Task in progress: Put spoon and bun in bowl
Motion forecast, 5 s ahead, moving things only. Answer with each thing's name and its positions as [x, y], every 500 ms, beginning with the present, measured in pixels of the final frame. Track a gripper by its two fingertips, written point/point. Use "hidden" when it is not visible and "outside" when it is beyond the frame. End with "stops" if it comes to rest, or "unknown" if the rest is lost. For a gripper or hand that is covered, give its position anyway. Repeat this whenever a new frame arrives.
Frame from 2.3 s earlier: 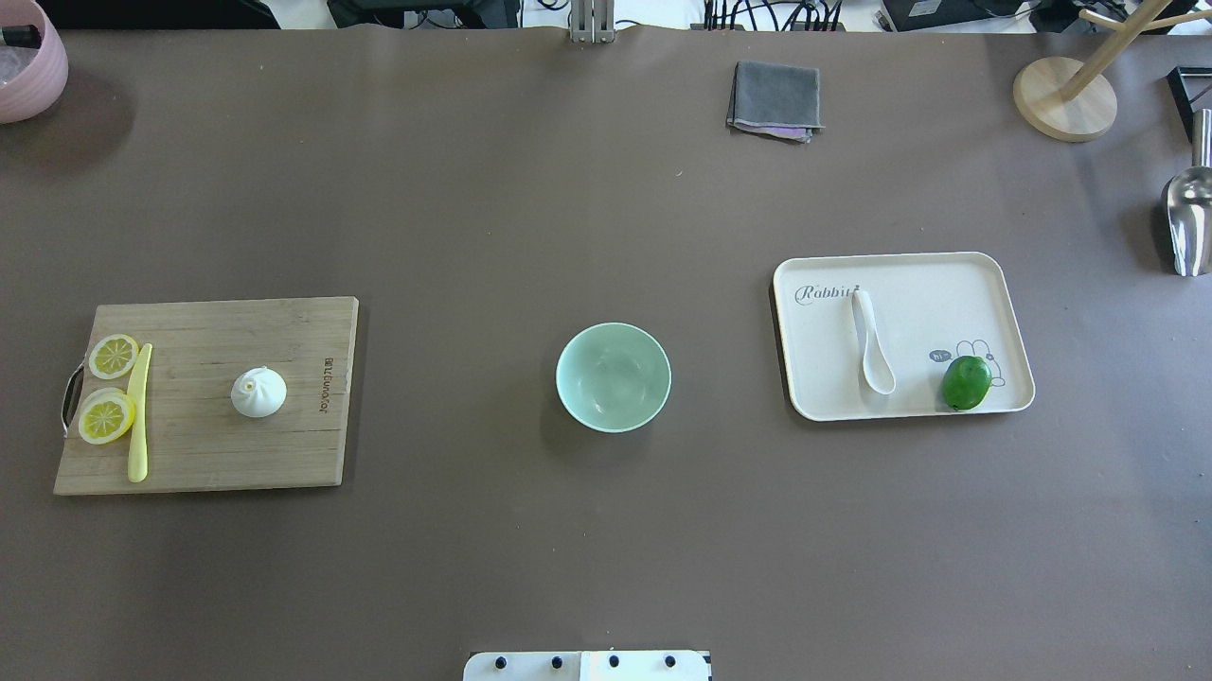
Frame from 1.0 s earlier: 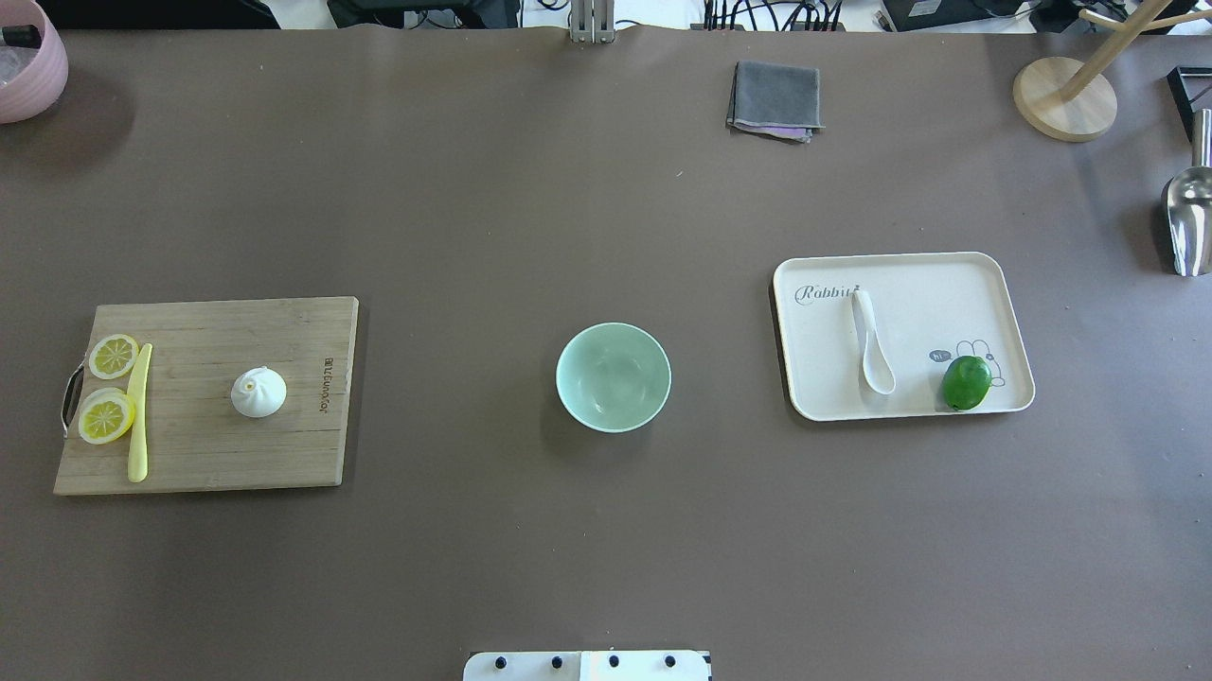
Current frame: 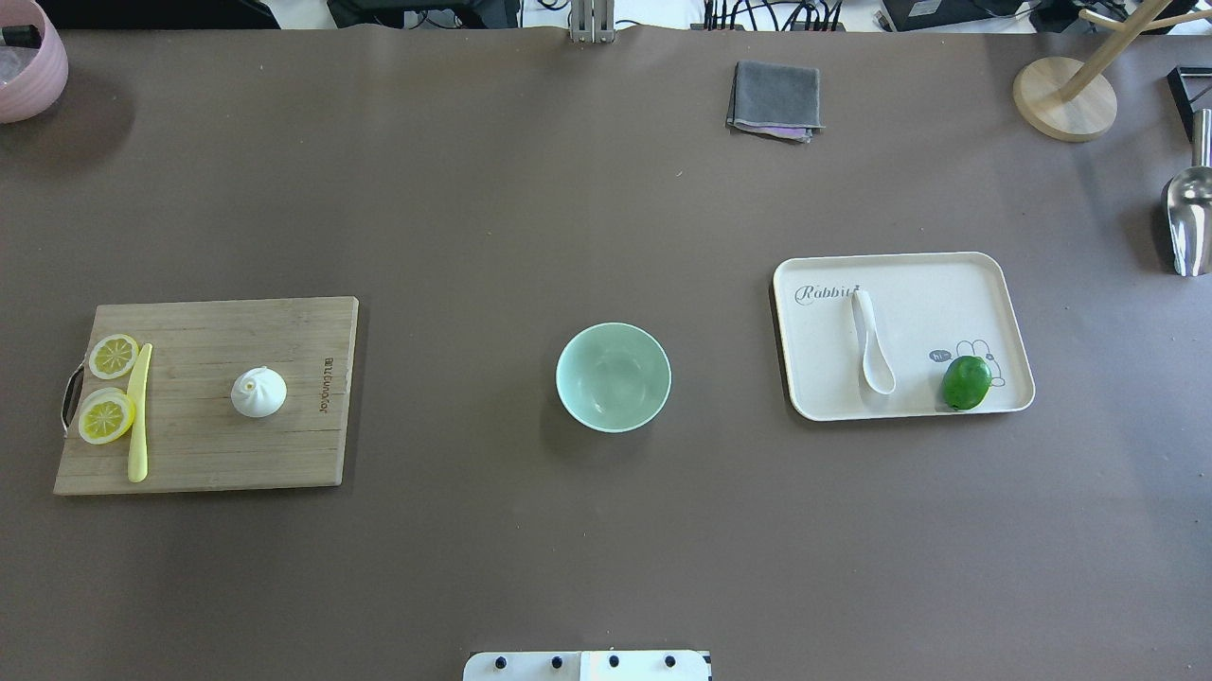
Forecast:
robot's left gripper: outside outside outside outside [58, 174]/[127, 192] [107, 183]/[168, 203] [167, 224]/[233, 242] [206, 297]/[272, 321] [222, 341]/[285, 367] [224, 349]/[287, 376] [230, 358]/[291, 386]
robot's right gripper: outside outside outside [1188, 241]/outside [1142, 231]/[1206, 223] [1135, 233]/[1200, 228] [1135, 233]/[1200, 230] [1127, 223]/[1192, 223] [1119, 221]/[1183, 218] [1097, 221]/[1158, 216] [1087, 225]/[1148, 219]

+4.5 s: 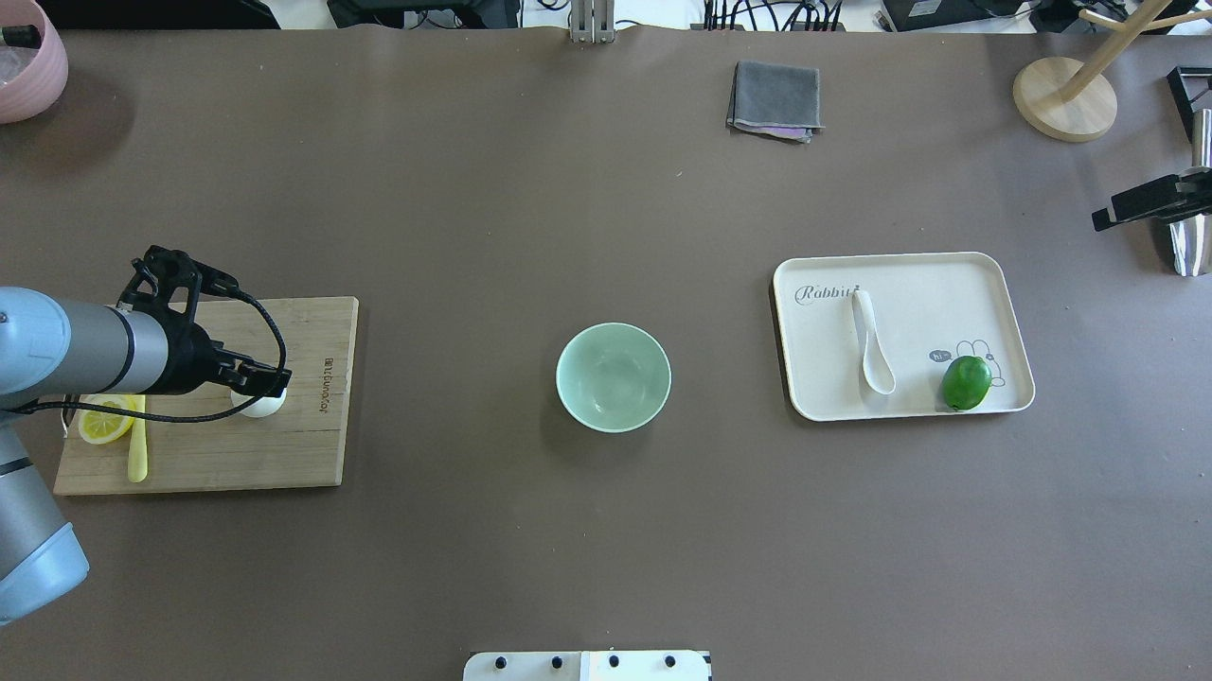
white steamed bun: [258, 392] [258, 392] [258, 392] [258, 392] [260, 389] [271, 375] [362, 302] [486, 296] [575, 313] [597, 336] [620, 358]
robot's left gripper: [225, 350]/[287, 377] [230, 358]/[291, 386] [229, 361]/[290, 388] [236, 370]/[290, 395] [253, 377]/[286, 392] [271, 368]/[282, 373] [356, 287]/[367, 291] [484, 267]/[493, 269] [593, 310]/[602, 312] [620, 352]/[628, 354] [605, 341]/[640, 346]
robot's right gripper: [1097, 221]/[1158, 216] [1087, 225]/[1148, 219] [1083, 224]/[1143, 219] [1077, 222]/[1137, 216] [1074, 218]/[1135, 215] [1065, 212]/[1126, 211] [1035, 218]/[1096, 217] [1004, 215]/[1066, 217] [967, 208]/[1030, 215] [948, 206]/[1011, 215] [917, 225]/[980, 234]

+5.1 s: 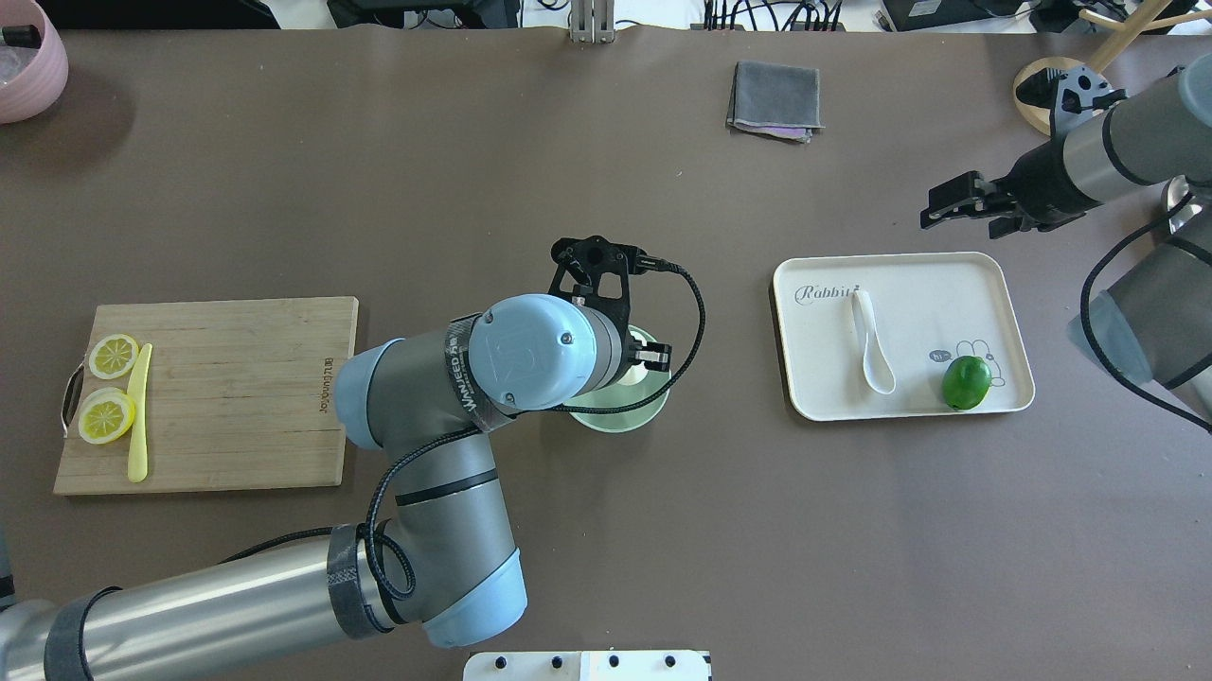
white steamed bun: [623, 361] [613, 368] [605, 373] stops
white ceramic spoon: [873, 346] [873, 346] [873, 346] [873, 346] [873, 346] [873, 346] [874, 345] [862, 322] [844, 300] [710, 271] [652, 311]
robot's left gripper: [598, 332]/[641, 339] [559, 273]/[634, 283] [534, 231]/[609, 242] [528, 224]/[603, 235] [526, 221]/[601, 233] [526, 220]/[601, 232] [526, 220]/[600, 232] [520, 210]/[595, 222] [439, 164]/[512, 182] [293, 109]/[363, 136] [253, 96]/[322, 124]
robot's right gripper: [907, 232]/[970, 241] [858, 276]/[922, 289] [841, 313]/[905, 323] [848, 329]/[906, 337] [848, 328]/[898, 334] [850, 327]/[894, 330] [857, 327]/[882, 328] [853, 309]/[864, 310] [792, 251]/[805, 252] [704, 245]/[717, 247] [642, 288]/[654, 291]

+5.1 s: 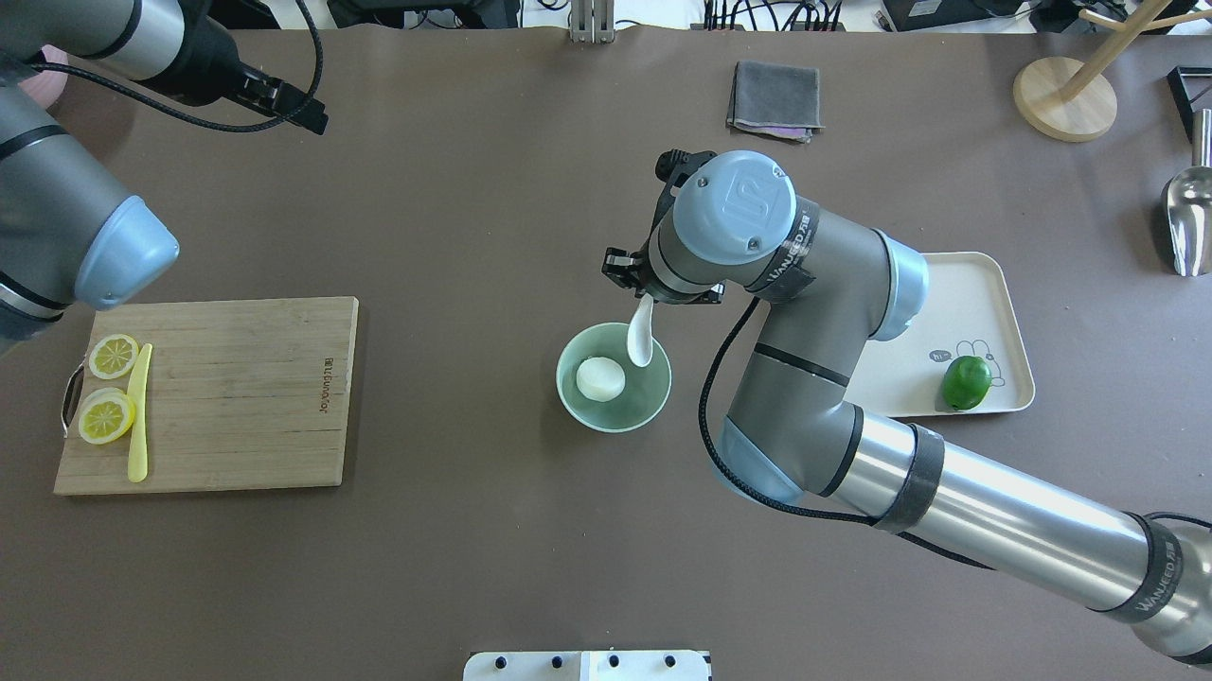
white ceramic spoon: [644, 318] [643, 343] [641, 366] stops
robot's left gripper: [252, 96]/[322, 124] [251, 96]/[320, 124] [248, 95]/[318, 123] [238, 84]/[309, 113] [157, 76]/[228, 108] [78, 68]/[151, 105] [24, 93]/[101, 126] outside outside outside outside
robot's right gripper: [638, 294]/[650, 297] [633, 316]/[645, 319] [636, 323]/[664, 329] [643, 290]/[717, 309] [754, 205]/[833, 216] [905, 158]/[984, 147] [999, 166]/[1080, 158] [1171, 210]/outside outside outside outside

